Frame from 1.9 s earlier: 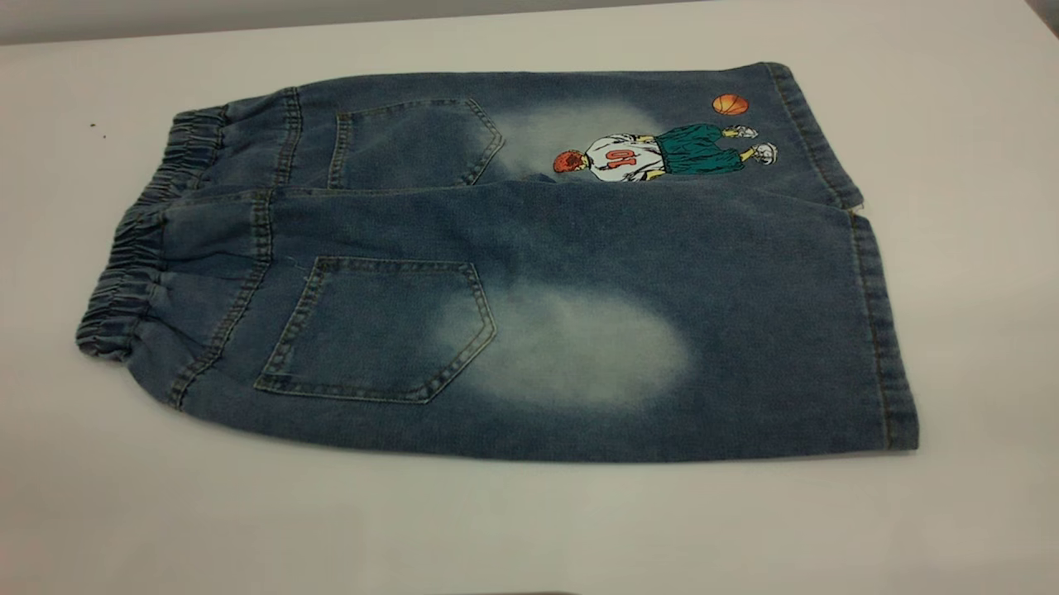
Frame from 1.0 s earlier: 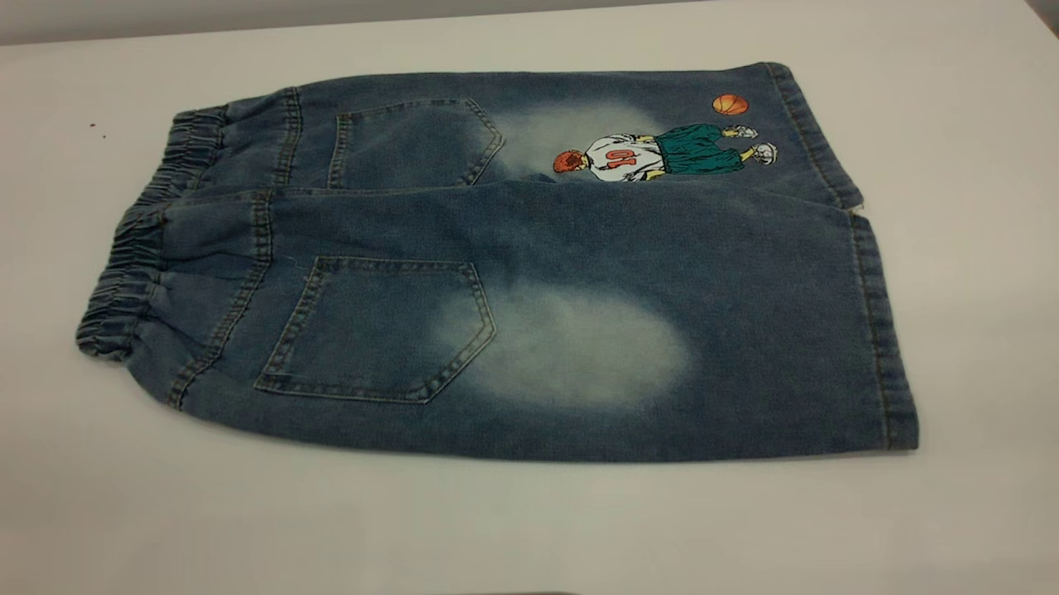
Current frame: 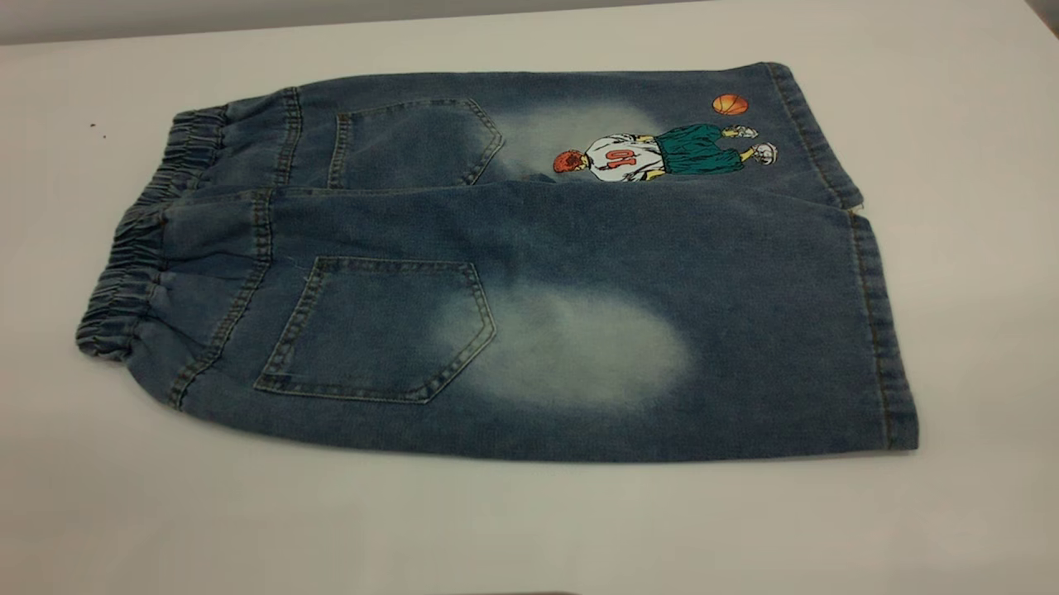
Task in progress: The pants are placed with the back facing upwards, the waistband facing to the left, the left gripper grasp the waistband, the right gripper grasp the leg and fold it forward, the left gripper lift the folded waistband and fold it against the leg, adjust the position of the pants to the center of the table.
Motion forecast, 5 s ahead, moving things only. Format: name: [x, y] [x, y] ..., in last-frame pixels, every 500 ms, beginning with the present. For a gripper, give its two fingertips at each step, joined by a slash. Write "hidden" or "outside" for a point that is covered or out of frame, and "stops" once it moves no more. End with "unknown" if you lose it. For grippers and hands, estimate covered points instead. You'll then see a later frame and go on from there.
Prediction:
left gripper: outside outside outside [64, 287]/[69, 266] [94, 322]/[101, 305] [119, 336]/[128, 321] [141, 336]/[151, 321] [144, 315]/[154, 300] [174, 253]/[184, 236] stops
right gripper: outside outside outside outside outside outside outside outside outside [947, 390]/[918, 360] [880, 443]/[858, 365]

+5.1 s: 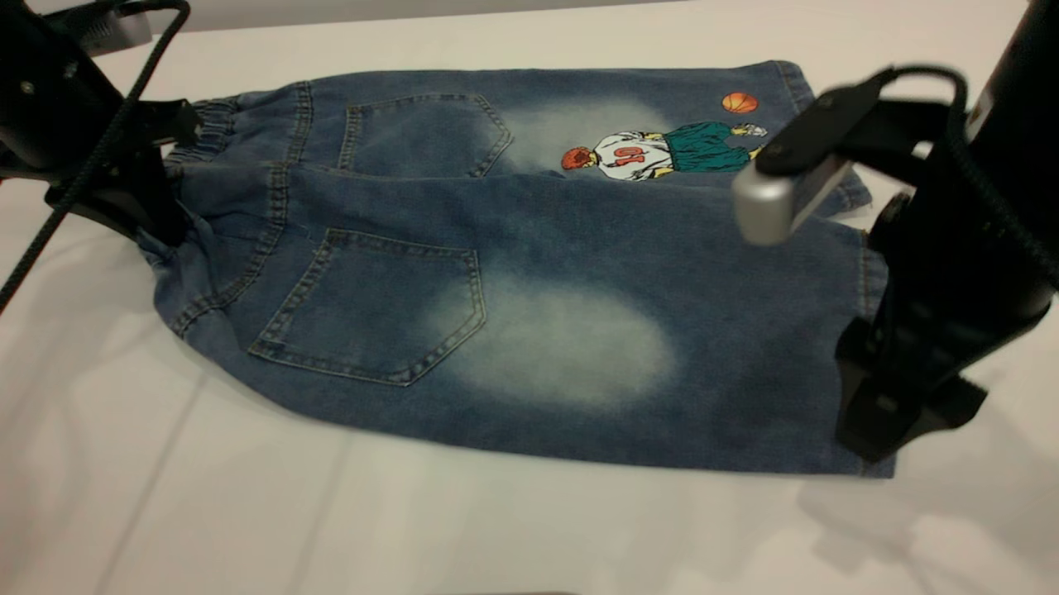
blue denim pants: [536, 264] [536, 264] [536, 264] [518, 244] [499, 205] [533, 150] [532, 131] [527, 126] [522, 120] [518, 125] [516, 127]
left gripper: [177, 248]/[189, 233] [180, 246]/[192, 231] [180, 246]/[192, 231] [193, 204]/[204, 189] [216, 138]/[229, 123] [249, 95]/[266, 81] [233, 66]/[249, 55] [228, 57]/[243, 44] [223, 47]/[238, 34] [217, 74]/[239, 47] [199, 49]/[249, 13]
right gripper: [860, 459]/[841, 367] [852, 498]/[829, 410] [854, 478]/[836, 416] [841, 380]/[826, 345] [840, 233]/[823, 208] [938, 68]/[924, 51] [932, 69]/[917, 54] [883, 45]/[867, 33] [834, 21]/[818, 12] [847, 28]/[788, 27] [837, 28]/[756, 28]

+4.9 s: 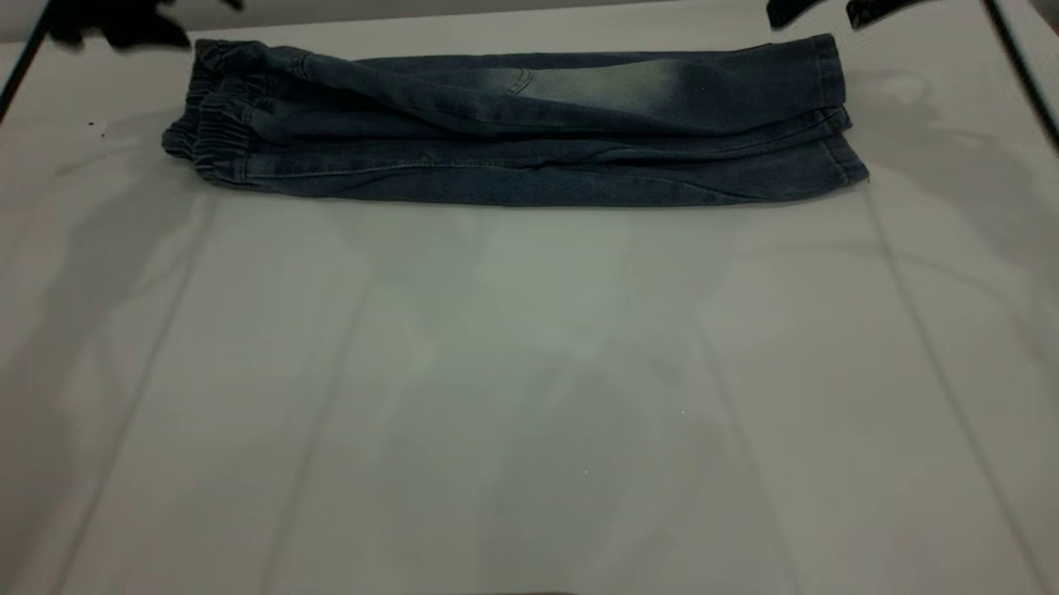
blue denim pants: [516, 127] [516, 127] [516, 127] [513, 123] [509, 119] [506, 116] [506, 116] [515, 114] [545, 108] [530, 110] [472, 128]
left gripper: [189, 45]/[240, 7] [255, 75]/[299, 48] [288, 99]/[329, 86] [271, 93]/[319, 84] [255, 87]/[308, 82] [218, 88]/[278, 85] [138, 116]/[204, 103] [183, 131]/[238, 116] [254, 114]/[275, 101] [245, 76]/[260, 64] outside
right gripper: [855, 26]/[774, 26] [738, 39]/[661, 38] [548, 119]/[463, 127] outside outside outside [475, 88]/[399, 95] [542, 103]/[472, 129] [529, 63]/[461, 92] [521, 123]/[458, 148] [461, 137]/[404, 162]

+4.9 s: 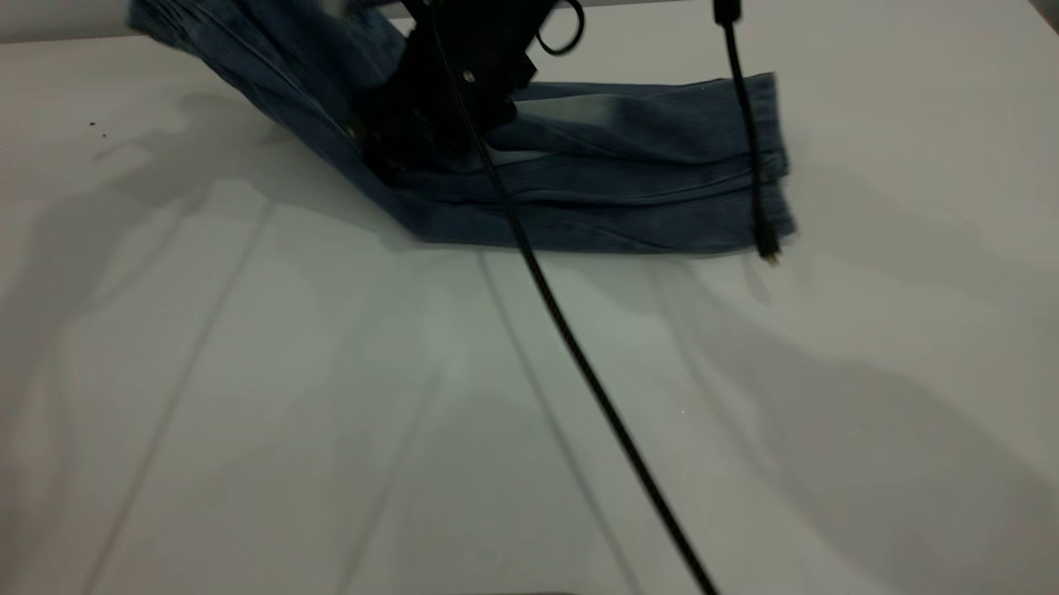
blue denim pants: [477, 132] [446, 109] [429, 104] [412, 121] [417, 132] [435, 139] [453, 146] [465, 148] [473, 150] stops
left gripper: outside outside outside outside outside outside [508, 37]/[528, 25] [370, 39]/[421, 51] [308, 75]/[375, 100] [411, 140]/[454, 155] [486, 128]/[508, 128]
right gripper: [444, 159]/[389, 180] [546, 36]/[481, 77] [504, 173]/[457, 203] [438, 104]/[373, 134] outside outside outside outside outside outside outside

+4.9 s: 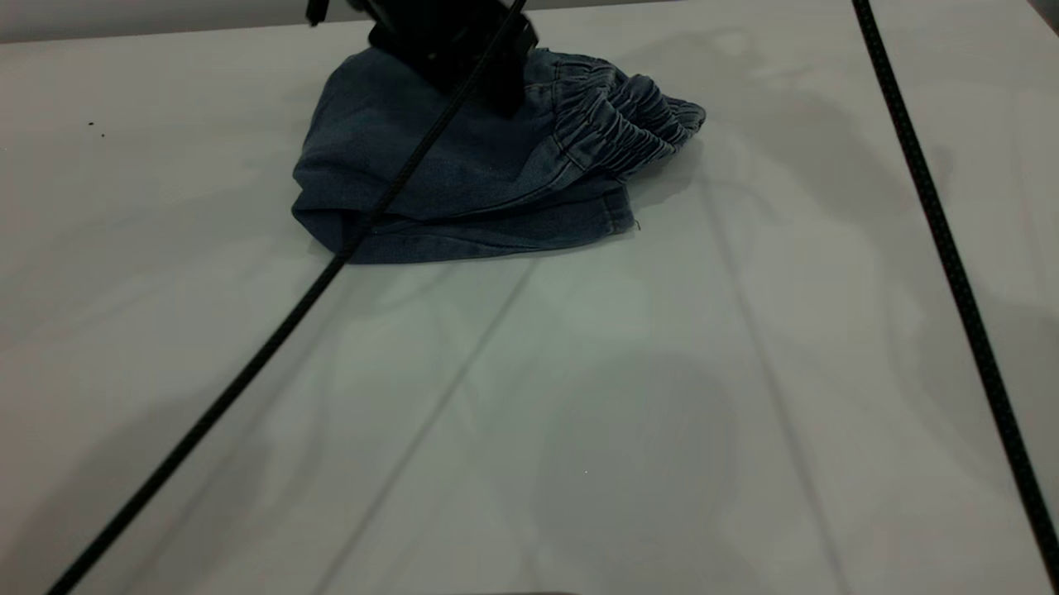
blue denim pants: [475, 150] [474, 150] [443, 180] [420, 201] stops
left gripper: [493, 109]/[515, 109] [465, 186]/[484, 186] [414, 217]/[434, 218] [356, 173]/[391, 186] [316, 48]/[379, 84] outside outside outside outside outside outside

